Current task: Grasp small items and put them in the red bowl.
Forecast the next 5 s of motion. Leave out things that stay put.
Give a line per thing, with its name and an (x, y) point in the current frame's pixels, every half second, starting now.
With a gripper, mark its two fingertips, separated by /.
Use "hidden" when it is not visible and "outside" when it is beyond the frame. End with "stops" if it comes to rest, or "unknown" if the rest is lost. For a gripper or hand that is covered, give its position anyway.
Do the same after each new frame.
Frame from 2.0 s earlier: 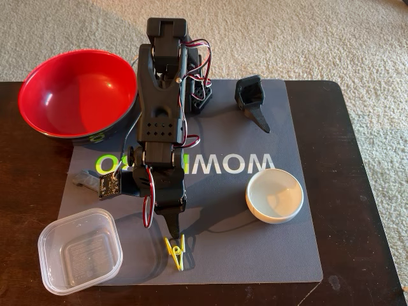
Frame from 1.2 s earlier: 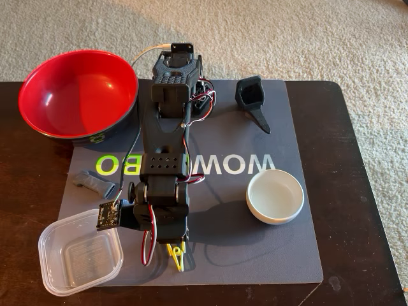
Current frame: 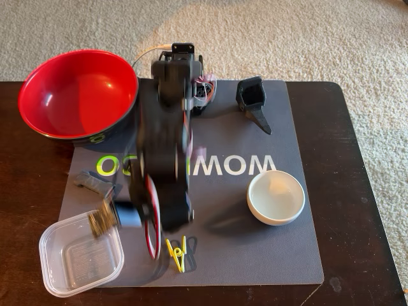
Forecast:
small white bowl: (275, 197) (275, 197) (275, 197) (275, 197) (275, 197) (211, 197) (108, 127) (98, 112) (99, 110) (96, 111) (94, 112)
black robot gripper: (171, 223)/(173, 233) (189, 145)/(214, 149) (227, 164)/(255, 168) (245, 178)/(265, 182) (250, 187)/(255, 194) (192, 174)/(196, 180) (115, 106)/(113, 114) (107, 92)/(104, 99) (115, 93)/(111, 100) (94, 114)/(91, 123) (85, 142)/(81, 156)

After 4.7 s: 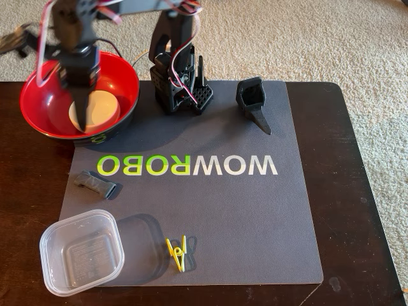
clear plastic container: (82, 252) (82, 252) (82, 252) (82, 241) (85, 181) (88, 122) (90, 87) (89, 91) stops
black robot gripper: (86, 122)/(84, 132) (84, 155)/(80, 171) (83, 188)/(77, 211) (84, 203)/(76, 230) (94, 149)/(88, 168) (104, 95)/(99, 106) (109, 64)/(103, 72) (104, 69)/(96, 80) (107, 95)/(100, 110) (134, 197)/(150, 213) (152, 239)/(178, 257)

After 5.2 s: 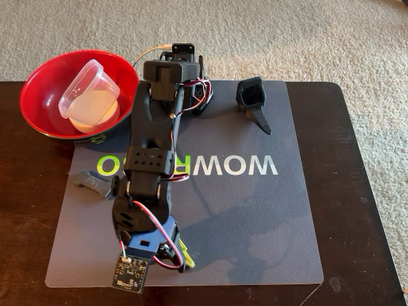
clear plastic container: (89, 93) (89, 93) (89, 93) (89, 93) (89, 93) (89, 93) (89, 93) (89, 93) (85, 92) (64, 86) (58, 86)
yellow clip: (181, 252) (181, 249) (186, 251) (163, 259) (163, 259) (163, 259) hidden (84, 231) (78, 120) (92, 112) (89, 112)
black robot gripper: (159, 250)/(183, 271) (161, 249)/(181, 260) (178, 247)/(201, 254) (187, 245)/(223, 240) (160, 242)/(192, 239) (146, 255)/(176, 256) (146, 258)/(157, 258) (89, 240)/(99, 244) (78, 116)/(77, 126) (88, 92)/(82, 107) (86, 99)/(74, 120)

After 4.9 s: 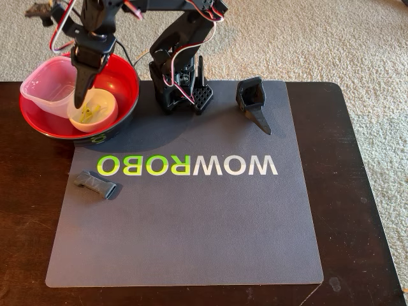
gray tape sleeve: (95, 185) (95, 185) (95, 185) (94, 185) (100, 136) (107, 88) (113, 96) (116, 97) stops
black pointed plastic part: (252, 102) (252, 102) (252, 102) (252, 102) (252, 102) (252, 102) (252, 102) (252, 102) (252, 102) (260, 102) (264, 105)
black robot gripper: (88, 89)/(78, 108) (78, 143)/(58, 169) (98, 172)/(88, 199) (99, 184)/(95, 197) (106, 136)/(104, 146) (115, 87)/(115, 98) (115, 90)/(126, 108) (160, 105)/(178, 112) (205, 120)/(230, 115) (235, 124)/(258, 116) (249, 123)/(263, 115)

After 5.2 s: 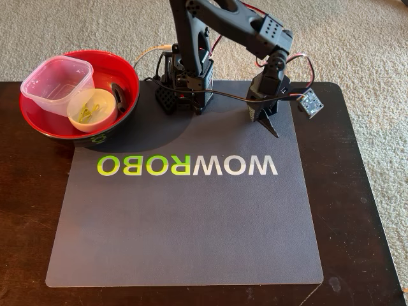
black pointed plastic part: (264, 106) (235, 138) (174, 135) (92, 94) (84, 86) (90, 91) (94, 95) stops
black robot gripper: (252, 122)/(263, 115) (224, 146)/(238, 145) (160, 139)/(175, 147) (94, 100)/(91, 112) (85, 86)/(80, 97) (93, 106)/(89, 117) (110, 134)/(108, 144) (157, 182)/(157, 191) (163, 177)/(163, 184) (171, 175)/(171, 182) (164, 180)/(164, 187)

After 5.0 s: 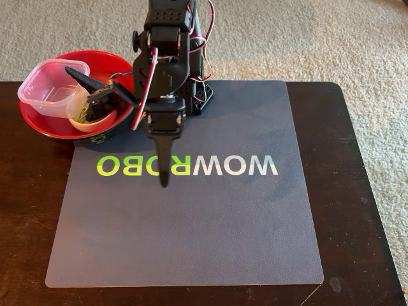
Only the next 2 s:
black robot gripper: (164, 180)/(164, 187) (157, 185)/(157, 192) (157, 184)/(157, 191) (159, 184)/(159, 191) (162, 184)/(162, 191)

